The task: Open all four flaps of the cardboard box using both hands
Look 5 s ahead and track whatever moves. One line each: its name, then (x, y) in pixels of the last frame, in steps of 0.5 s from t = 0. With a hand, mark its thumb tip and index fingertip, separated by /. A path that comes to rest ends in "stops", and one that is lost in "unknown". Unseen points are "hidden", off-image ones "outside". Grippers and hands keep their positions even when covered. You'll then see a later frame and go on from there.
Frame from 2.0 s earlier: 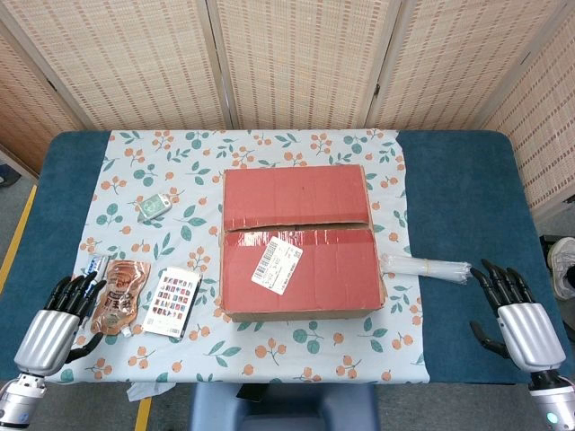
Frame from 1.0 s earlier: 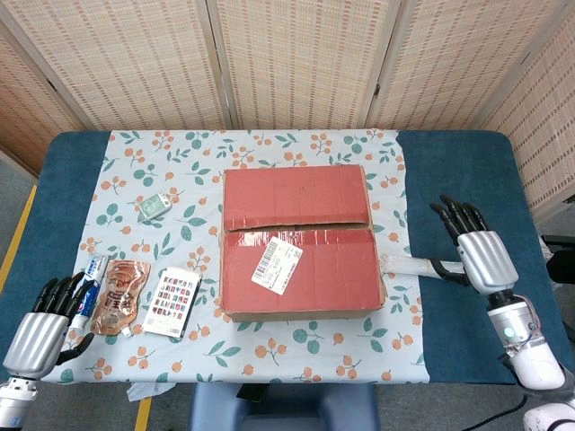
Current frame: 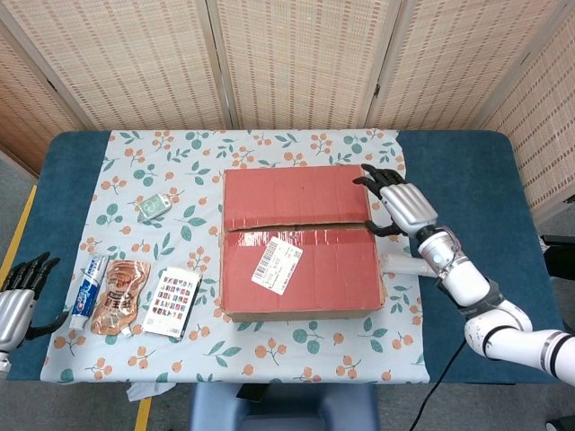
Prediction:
cardboard box with red flaps: (300, 242) (300, 242) (300, 242) (300, 240) (299, 230) (298, 220) (300, 240) (300, 242) (300, 242) (300, 243) (299, 250)
left robot hand: (66, 312)/(59, 260) (69, 310)/(62, 257) (64, 308)/(54, 255) (55, 308)/(44, 253) (46, 301)/(32, 249) (39, 299)/(22, 246) (43, 294)/(27, 243) (36, 291)/(18, 241) (33, 289)/(14, 241) (35, 290)/(17, 241) (42, 293)/(25, 243)
right robot hand: (367, 223)/(353, 181) (367, 227)/(352, 185) (360, 221)/(345, 178) (356, 197)/(340, 148) (354, 144)/(349, 98) (359, 134)/(356, 88) (356, 190)/(350, 141) (357, 211)/(347, 170) (357, 237)/(337, 204) (359, 261)/(331, 223) (371, 302)/(338, 255)

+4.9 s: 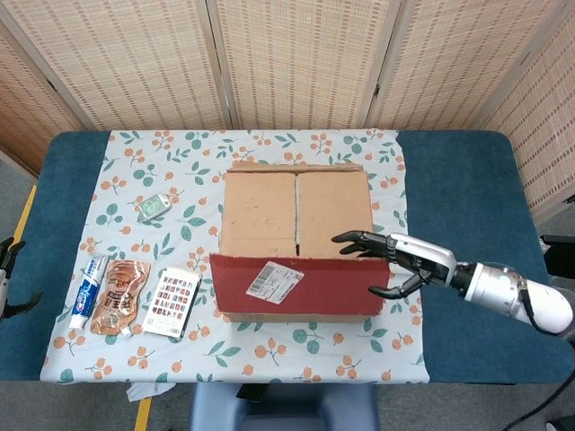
cardboard box with red flaps: (299, 245) (299, 263) (298, 271) (298, 268) stops
right robot hand: (369, 288)/(332, 239) (376, 341)/(354, 298) (370, 339)/(355, 309) (340, 277)/(333, 266) (310, 243)/(312, 236) (299, 249)/(302, 229) (285, 258)/(304, 235) (280, 260)/(301, 238) (276, 260)/(297, 239) (281, 260)/(300, 239) (289, 256)/(306, 235)

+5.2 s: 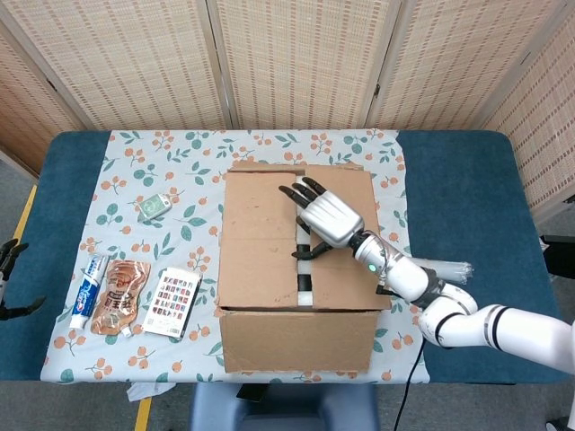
cardboard box with red flaps: (301, 267) (302, 267) (305, 268) (316, 268) (321, 272) stops
left robot hand: (45, 297)/(28, 245) (50, 295)/(38, 244) (56, 293)/(45, 243) (63, 295)/(54, 245) (69, 295)/(61, 246) (93, 279)/(100, 241) (142, 264)/(164, 244) (214, 264)/(239, 256) (279, 272)/(297, 267) (308, 269)/(326, 265) (308, 264)/(325, 259)
right robot hand: (292, 254)/(309, 233) (308, 244)/(327, 232) (346, 229)/(362, 228) (403, 235)/(401, 220) (427, 308)/(452, 279) (450, 302)/(467, 271) (476, 300)/(494, 272) (505, 305)/(525, 276) (537, 303)/(555, 272) (559, 302)/(573, 272) (561, 300)/(573, 270)

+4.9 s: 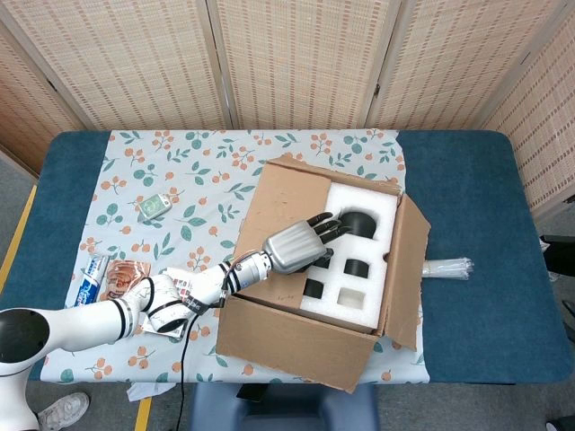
cardboard box with red flaps: (321, 272) (320, 272) (318, 271) (318, 270) (318, 270) (317, 269) (316, 266) (310, 261) (301, 262) (309, 267) (312, 268)
left robot hand: (310, 265)/(327, 260) (302, 261)/(319, 253) (299, 258)/(317, 249) (295, 250)/(313, 236) (282, 232)/(298, 212) (263, 214)/(277, 191) (239, 196)/(252, 171) (214, 183)/(226, 156) (176, 176)/(194, 135) (144, 196)/(160, 156) (76, 263)/(75, 215)
right robot hand: (562, 301)/(573, 270) (554, 300)/(570, 269) (546, 301)/(562, 272) (540, 306)/(558, 277) (532, 306)/(551, 277) (529, 306)/(549, 276) (526, 303)/(545, 274) (522, 302)/(541, 273) (519, 300)/(537, 272) (507, 298)/(522, 265) (509, 288)/(529, 234)

